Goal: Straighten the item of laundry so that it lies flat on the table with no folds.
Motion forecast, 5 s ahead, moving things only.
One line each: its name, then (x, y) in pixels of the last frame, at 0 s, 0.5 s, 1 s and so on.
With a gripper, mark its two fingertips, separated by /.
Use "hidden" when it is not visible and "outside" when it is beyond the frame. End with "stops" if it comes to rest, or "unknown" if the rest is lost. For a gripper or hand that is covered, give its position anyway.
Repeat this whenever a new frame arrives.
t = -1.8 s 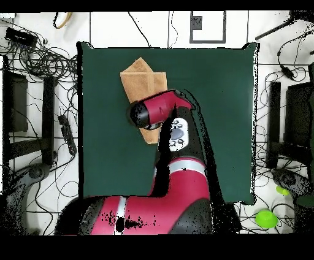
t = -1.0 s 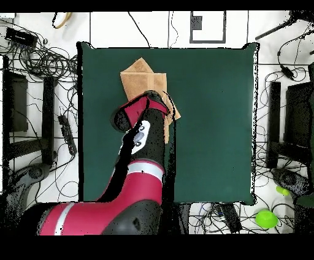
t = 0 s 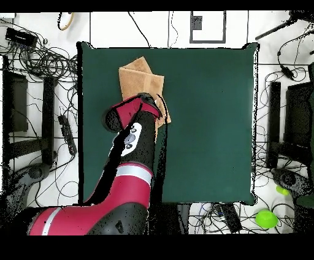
tan towel: (144, 101) (142, 102) (139, 105) (137, 107) (137, 107) (137, 107) (137, 107) (137, 107) (137, 107) (136, 107) (133, 106)
gripper: (157, 114)/(157, 114) (155, 115)/(155, 115) (149, 120)/(149, 120) (145, 124)/(145, 124) (145, 123)/(150, 124) (147, 124)/(147, 124) (147, 123)/(154, 125) (148, 124)/(151, 125) (148, 124)/(148, 124) (147, 124)/(147, 124) (141, 124)/(141, 124)

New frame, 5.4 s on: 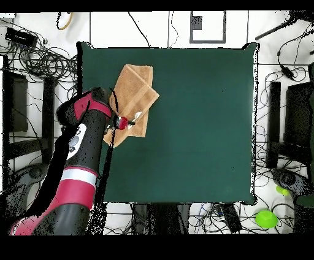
tan towel: (129, 104) (125, 101) (122, 100) (124, 100) (133, 97) (140, 100) (140, 100) (151, 107) (188, 125) (225, 140) (223, 142)
gripper: (135, 123)/(135, 123) (127, 119)/(127, 119) (120, 118)/(120, 118) (118, 116)/(118, 116) (142, 111)/(142, 111) (145, 109)/(145, 109) (132, 113)/(132, 113) (155, 123)/(155, 123) (223, 138)/(223, 138) (270, 157)/(276, 161) (270, 160)/(280, 164)

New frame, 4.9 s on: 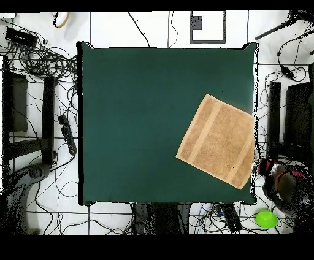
gripper: (270, 160)/(280, 165) (254, 148)/(265, 151) (237, 136)/(249, 137) (229, 135)/(234, 135) (242, 145)/(242, 145) (240, 165)/(240, 165) (231, 157)/(231, 157) (223, 157)/(223, 157) (225, 151)/(225, 151) (227, 143)/(227, 143) (223, 136)/(223, 136)

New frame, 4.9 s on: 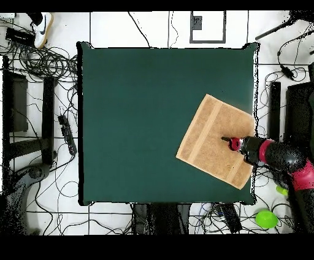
tan towel: (223, 142) (223, 142) (223, 142) (223, 142) (223, 142) (223, 142) (222, 142) (222, 141) (221, 140) (215, 135) (208, 127)
gripper: (224, 137)/(224, 137) (220, 131)/(220, 131) (217, 132)/(217, 132) (207, 131)/(207, 131) (198, 135)/(198, 135) (195, 135)/(195, 135) (195, 135)/(195, 135) (195, 134)/(195, 134) (195, 133)/(195, 133) (189, 125)/(189, 125) (180, 112)/(180, 112)

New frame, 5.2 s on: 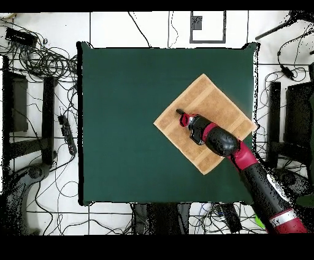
tan towel: (205, 124) (203, 122) (201, 120) (200, 118) (199, 117) (197, 116) (198, 116) (202, 118) (211, 121) stops
gripper: (179, 109)/(179, 109) (177, 106)/(177, 106) (175, 103)/(175, 103) (175, 102)/(175, 102) (174, 100)/(174, 100) (172, 99)/(172, 99) (173, 102)/(173, 102) (188, 115)/(188, 115) (208, 123)/(208, 123) (220, 123)/(220, 123) (223, 127)/(223, 127)

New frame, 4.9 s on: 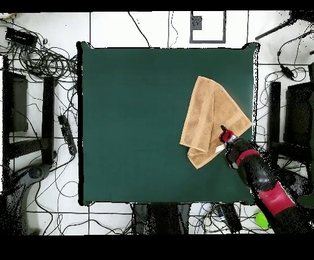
tan towel: (212, 121) (212, 121) (212, 121) (212, 121) (212, 121) (212, 121) (212, 121) (211, 121) (209, 120) (206, 119) (205, 119)
gripper: (224, 126)/(224, 126) (211, 124)/(211, 124) (204, 120)/(204, 120) (197, 120)/(197, 120) (191, 124)/(191, 124) (191, 124)/(191, 124) (192, 123)/(192, 123) (190, 121)/(190, 121) (184, 119)/(184, 119) (178, 115)/(178, 115) (176, 114)/(176, 114)

